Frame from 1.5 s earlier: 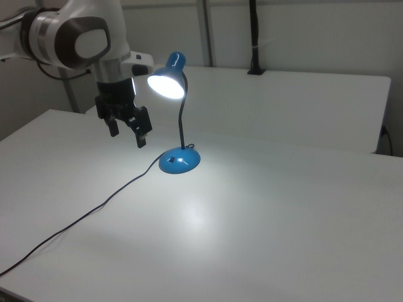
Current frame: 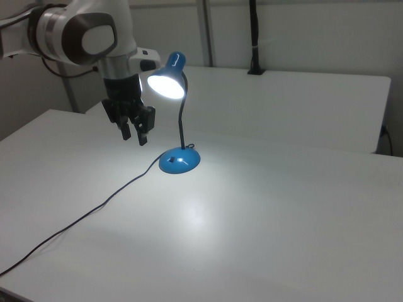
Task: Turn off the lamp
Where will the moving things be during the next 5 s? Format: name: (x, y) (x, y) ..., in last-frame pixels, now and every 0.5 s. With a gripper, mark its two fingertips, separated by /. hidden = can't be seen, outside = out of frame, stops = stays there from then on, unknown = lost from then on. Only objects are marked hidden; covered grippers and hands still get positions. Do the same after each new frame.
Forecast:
gripper: (145, 143)/(128, 138) (139, 143)/(139, 143) (154, 144)/(154, 143) (173, 153)/(173, 152) (170, 158)/(170, 158) (171, 160)/(171, 160) (171, 158)/(171, 158) (171, 160)/(171, 160) (172, 160)/(172, 160) stops

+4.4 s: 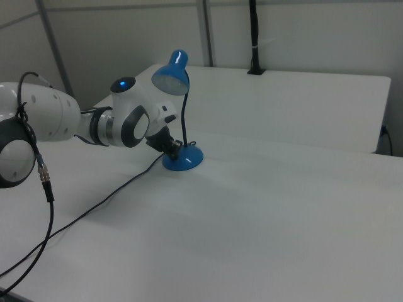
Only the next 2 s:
gripper: (175, 158)/(175, 158) (174, 160)/(174, 160) (174, 164)/(174, 163) (177, 179)/(177, 179) (162, 162)/(157, 161)

